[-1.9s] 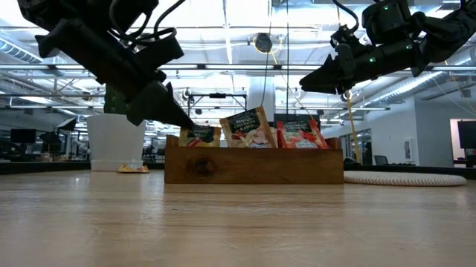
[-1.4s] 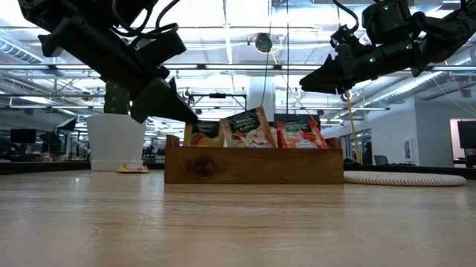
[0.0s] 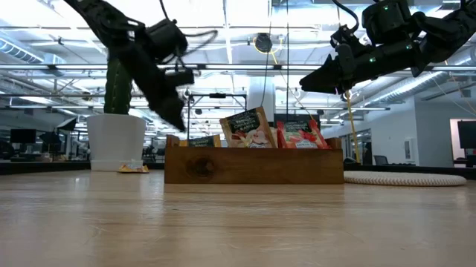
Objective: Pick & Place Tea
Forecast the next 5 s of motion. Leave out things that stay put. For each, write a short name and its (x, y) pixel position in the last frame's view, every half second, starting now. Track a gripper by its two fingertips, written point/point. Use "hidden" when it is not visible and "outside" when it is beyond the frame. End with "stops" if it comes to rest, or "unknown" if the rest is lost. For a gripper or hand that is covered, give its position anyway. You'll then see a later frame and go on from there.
robot's left gripper: (185, 128)/(188, 131) (177, 165)/(178, 171) (173, 163)/(174, 171) (185, 159)/(183, 167) (184, 161)/(182, 169) (184, 169)/(183, 177) (177, 176)/(177, 177) (195, 109)/(195, 110) (215, 76)/(215, 76) stops
robot's right gripper: (299, 82)/(301, 87) (301, 88)/(303, 92) (301, 88)/(303, 92) (301, 88)/(303, 92) (301, 88)/(303, 92) (301, 88)/(303, 92) (301, 88)/(303, 92) (299, 83)/(301, 92) (264, 55)/(258, 71) (245, 59)/(240, 75) (242, 56)/(238, 67)

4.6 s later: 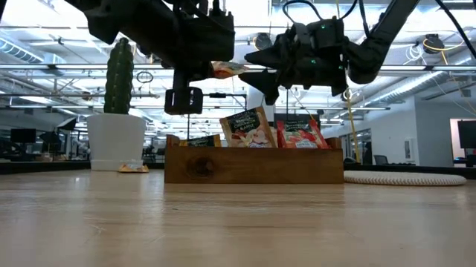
yellow tea packet: (229, 70) (233, 71) (237, 64) (225, 66) (204, 92) (202, 107) (199, 122) (198, 136) (198, 149) (199, 154) (199, 154)
robot's left gripper: (214, 73)/(214, 74) (220, 77)/(220, 78) (227, 49)/(234, 59) (169, 33)/(176, 28) (154, 55)/(160, 49) (154, 54)/(160, 47) (155, 55)/(160, 49) (154, 55)/(161, 49) (156, 54)/(162, 48) (161, 67)/(164, 61) (143, 122)/(157, 118)
robot's right gripper: (245, 59)/(239, 75) (242, 58)/(238, 67) (240, 63)/(240, 63) (240, 53)/(240, 53) (197, 102)/(197, 102) (199, 112)/(199, 112) (203, 119)/(203, 119) (200, 118)/(200, 118) (195, 127)/(197, 127) (223, 64)/(224, 68) (274, 63)/(275, 67)

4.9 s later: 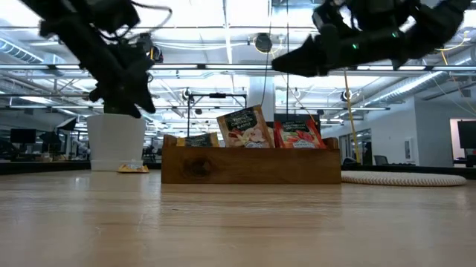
yellow tea packet: (133, 168) (133, 168) (134, 169) (135, 169) (135, 169) (138, 169) (97, 173) (86, 174) stops
robot's left gripper: (147, 116)/(160, 111) (142, 158)/(154, 162) (122, 182)/(132, 182) (147, 158)/(147, 158) (146, 171)/(146, 172) (137, 187)/(137, 187) (147, 156)/(147, 156) (118, 138)/(118, 137) (104, 158)/(100, 152) (80, 164)/(60, 165) (85, 162)/(64, 166)
robot's right gripper: (268, 61)/(269, 64) (280, 72)/(281, 75) (280, 73)/(281, 75) (280, 75)/(281, 77) stops

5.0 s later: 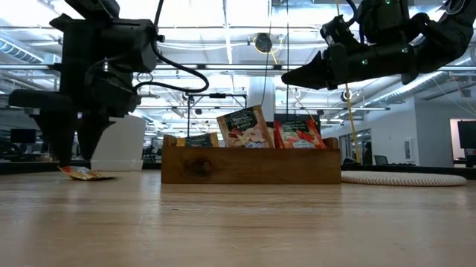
yellow tea packet: (86, 174) (86, 174) (82, 174) (84, 174) (95, 170) (147, 123) (216, 90) (220, 93) (228, 91) (229, 88) (224, 64)
robot's left gripper: (85, 162)/(64, 166) (84, 161)/(58, 168) (78, 177)/(48, 190) (93, 174)/(68, 189) (81, 185)/(78, 187) (145, 132)/(145, 132) (213, 91)/(212, 92) (218, 96)/(218, 97) (220, 92)/(219, 93) (221, 91)/(221, 96) (197, 56)/(204, 53)
robot's right gripper: (280, 78)/(281, 80) (280, 79)/(281, 80) (280, 79)/(281, 81) (280, 79)/(281, 81) (280, 79)/(281, 81) (280, 76)/(281, 79) (263, 69)/(260, 78) (241, 83)/(239, 94) (236, 78)/(234, 90) (234, 81)/(234, 82) (234, 67)/(234, 67)

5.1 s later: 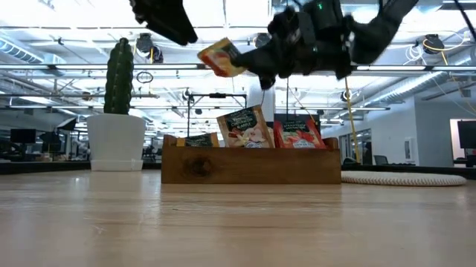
yellow tea packet: (222, 58) (200, 107) (202, 130) (201, 128) (200, 154) stops
robot's left gripper: (191, 47)/(200, 43) (184, 62)/(196, 62) (185, 64)/(195, 65) (185, 64)/(196, 65) (185, 65)/(196, 65) (197, 127)/(202, 134) (197, 162)/(201, 165) (190, 180)/(191, 185) (190, 185)/(190, 186) (191, 149)/(193, 151) (186, 174)/(195, 175)
robot's right gripper: (236, 61)/(235, 61) (213, 95)/(213, 95) (214, 124)/(214, 124) (212, 122)/(212, 122) (208, 94)/(207, 91) (270, 56)/(269, 57) (293, 73)/(293, 73) (295, 79)/(294, 80) stops

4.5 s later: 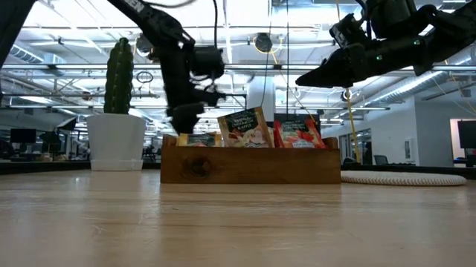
yellow tea packet: hidden hidden hidden hidden hidden (254, 78) (254, 77) (258, 88) (267, 49) stops
robot's left gripper: (191, 149)/(193, 151) (186, 174)/(195, 175) (183, 183)/(189, 185) (185, 167)/(185, 167) (239, 92)/(239, 92) (253, 79)/(253, 79) (257, 80)/(257, 80) (232, 52)/(235, 59) (249, 53)/(257, 42) (253, 65)/(260, 53) (250, 59)/(253, 50)
robot's right gripper: (296, 80)/(295, 82) (295, 79)/(294, 81) (296, 79)/(294, 81) (295, 79)/(294, 82) (278, 67)/(275, 76) (266, 63)/(264, 74) (259, 66)/(257, 75) (261, 83)/(261, 84) (273, 48)/(272, 49) stops

